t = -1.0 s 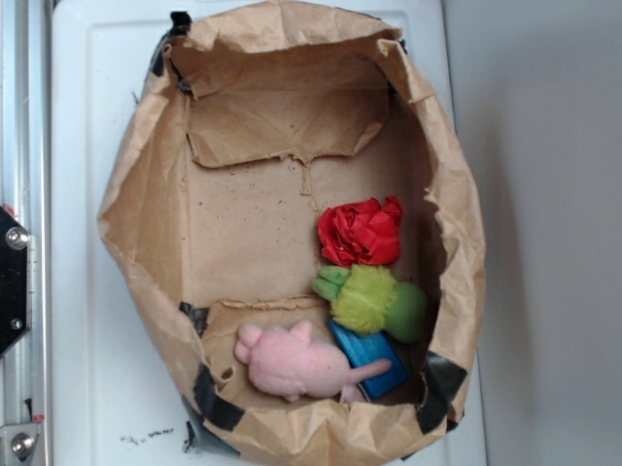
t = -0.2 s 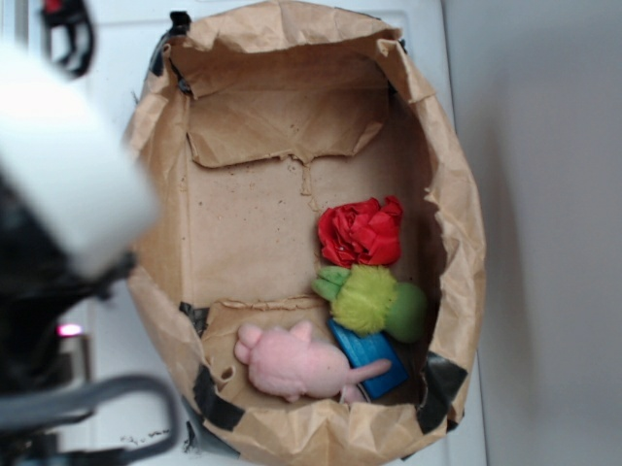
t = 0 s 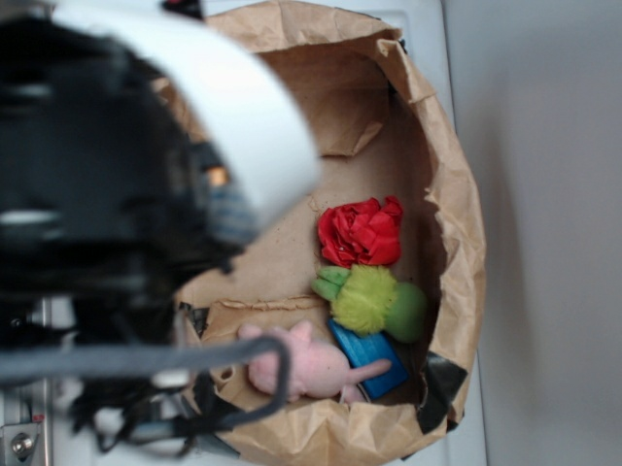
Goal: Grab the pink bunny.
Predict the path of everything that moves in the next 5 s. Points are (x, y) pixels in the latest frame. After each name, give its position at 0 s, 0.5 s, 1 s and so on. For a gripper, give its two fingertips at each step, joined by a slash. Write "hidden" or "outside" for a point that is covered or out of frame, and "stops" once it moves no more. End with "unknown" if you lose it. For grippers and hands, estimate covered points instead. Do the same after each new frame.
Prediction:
pink plush bunny: (301, 364) (301, 364) (301, 364) (301, 364) (301, 364) (301, 364) (301, 364) hidden hidden hidden (290, 301)
black robot gripper: (131, 199)/(136, 374) (239, 153)/(240, 289) (276, 181)/(276, 309) (290, 243)/(287, 375) (293, 249)/(289, 384) (289, 261)/(285, 395) (294, 279)/(289, 404) (306, 295)/(301, 401) (315, 317)/(309, 404) (307, 293)/(303, 378) (300, 270)/(296, 352)

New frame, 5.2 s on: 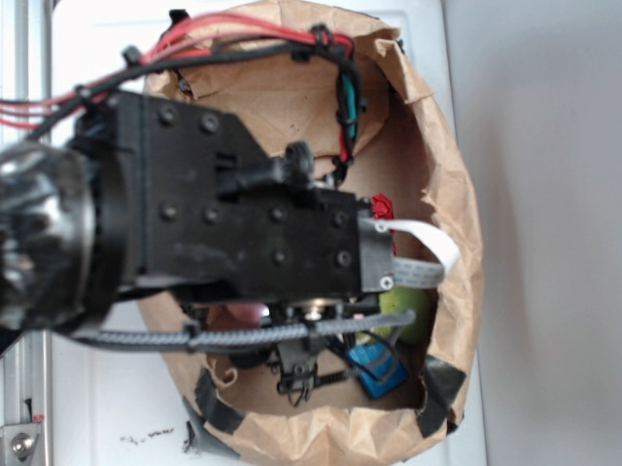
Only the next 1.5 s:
pink plush bunny: (290, 301) (290, 291) (291, 282) (292, 274)
black robot gripper: (296, 260)/(294, 342) (297, 248)/(296, 334) (299, 235)/(298, 326) (299, 225)/(299, 320)

